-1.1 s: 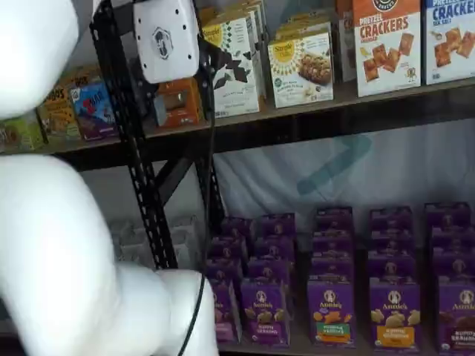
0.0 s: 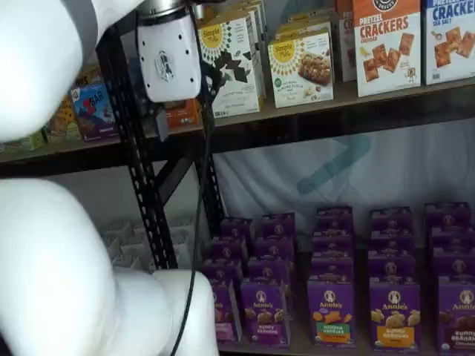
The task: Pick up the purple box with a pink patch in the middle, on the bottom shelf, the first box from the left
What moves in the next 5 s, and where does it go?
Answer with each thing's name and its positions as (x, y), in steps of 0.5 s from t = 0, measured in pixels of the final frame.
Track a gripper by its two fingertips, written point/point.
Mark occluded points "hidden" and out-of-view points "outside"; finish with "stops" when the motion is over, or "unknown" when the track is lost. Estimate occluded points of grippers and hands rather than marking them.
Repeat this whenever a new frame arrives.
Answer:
gripper: (165, 134)/(207, 132) (173, 156)/(213, 153) (182, 191)/(220, 190) (193, 223)/(229, 224) (204, 251)/(238, 251) (206, 274)/(239, 278) (212, 292)/(244, 295) (217, 306)/(248, 307) (216, 313)/(246, 314) (212, 318)/(240, 319) (210, 312)/(236, 313)

